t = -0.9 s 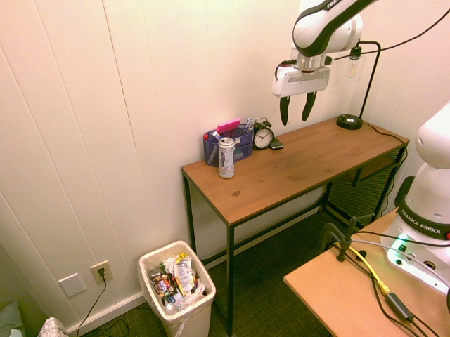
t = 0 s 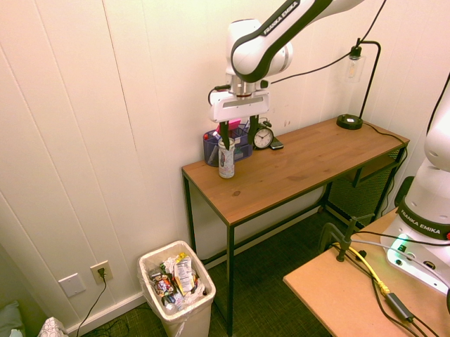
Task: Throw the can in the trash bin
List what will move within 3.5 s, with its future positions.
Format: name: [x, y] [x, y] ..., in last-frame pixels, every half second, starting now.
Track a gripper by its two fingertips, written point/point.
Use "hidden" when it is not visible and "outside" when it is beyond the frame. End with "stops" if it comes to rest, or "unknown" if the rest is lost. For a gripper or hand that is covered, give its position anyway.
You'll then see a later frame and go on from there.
tall white drink can: [226, 158] [225, 158] [222, 157] [221, 157] [219, 154] [201, 168] [183, 188] [178, 199]
robot gripper: [228, 150]/[250, 144] [216, 156]/[238, 151] [212, 157]/[233, 152] [215, 156]/[231, 152] [216, 156]/[228, 153] [198, 172]/[210, 168] [178, 188]/[192, 183] [168, 194]/[184, 187]

